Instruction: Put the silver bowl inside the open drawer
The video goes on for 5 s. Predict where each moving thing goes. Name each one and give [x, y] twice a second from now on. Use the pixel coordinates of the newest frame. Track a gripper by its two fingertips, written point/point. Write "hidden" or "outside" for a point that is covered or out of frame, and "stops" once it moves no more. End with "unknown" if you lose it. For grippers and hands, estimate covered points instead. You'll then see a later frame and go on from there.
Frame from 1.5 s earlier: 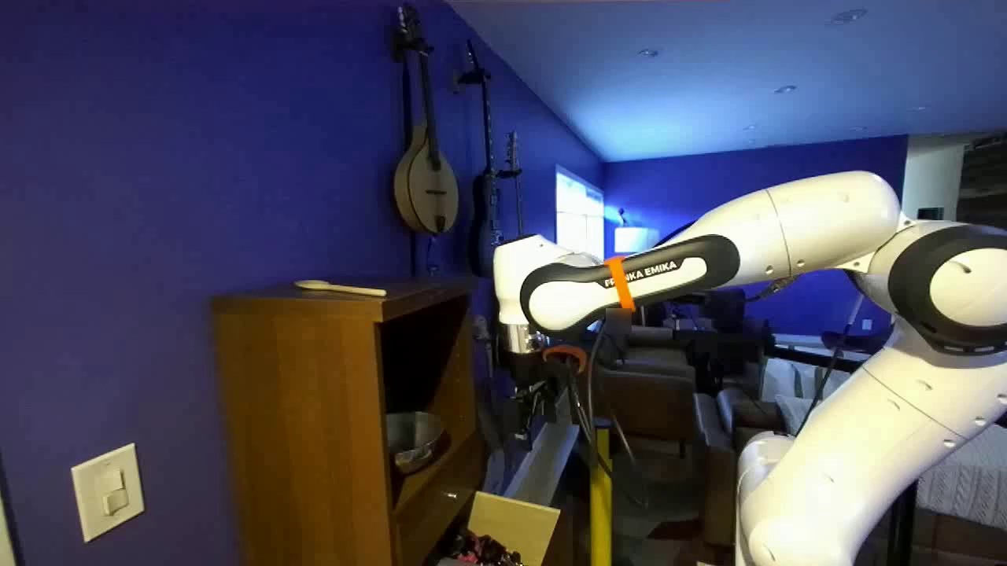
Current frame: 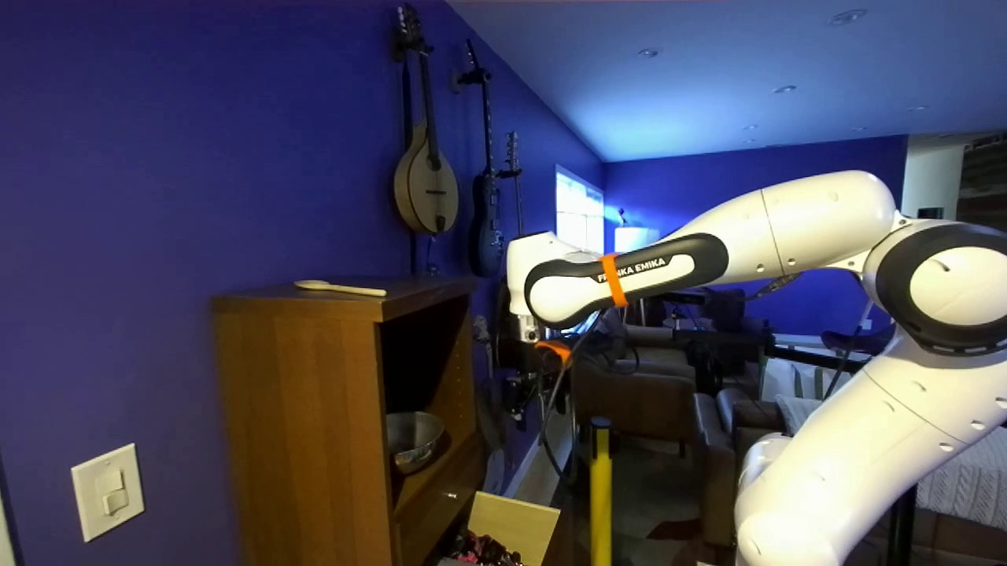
silver bowl: [404, 439] [404, 439] [404, 439] [404, 439] [404, 439] [404, 439] [404, 439] [399, 437] [409, 434] [478, 450] [492, 478]
gripper: [560, 412]/[524, 427] [572, 424]/[531, 435] [549, 447]/[503, 444] [515, 462]/[472, 447] [491, 457]/[453, 433] [455, 472]/[426, 447] [439, 452]/[418, 427] [433, 470]/[427, 464] [443, 462]/[441, 460] [523, 463]/[520, 462] [579, 466]/[576, 466]

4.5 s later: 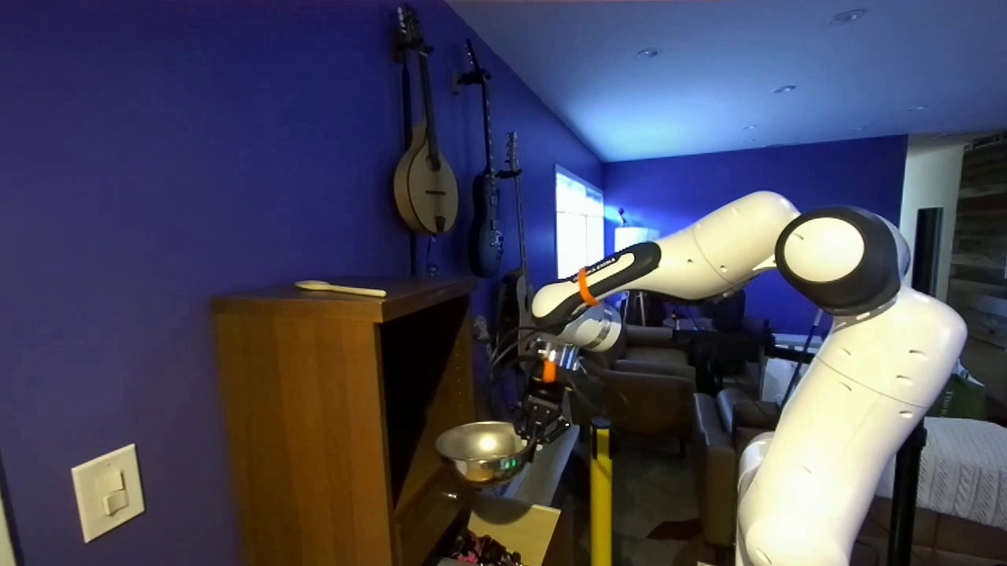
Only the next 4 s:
silver bowl: [483, 451] [493, 480] [503, 509] [505, 532] [491, 544] [478, 556] [481, 559] [487, 561] [491, 563]
gripper: [529, 462]/[526, 462] [580, 468]/[577, 469] [559, 500]/[557, 500] [561, 517]/[558, 518] [550, 531]/[547, 532] [525, 550]/[522, 550] [516, 553]/[504, 553] [541, 508]/[507, 511] [553, 465]/[511, 467]

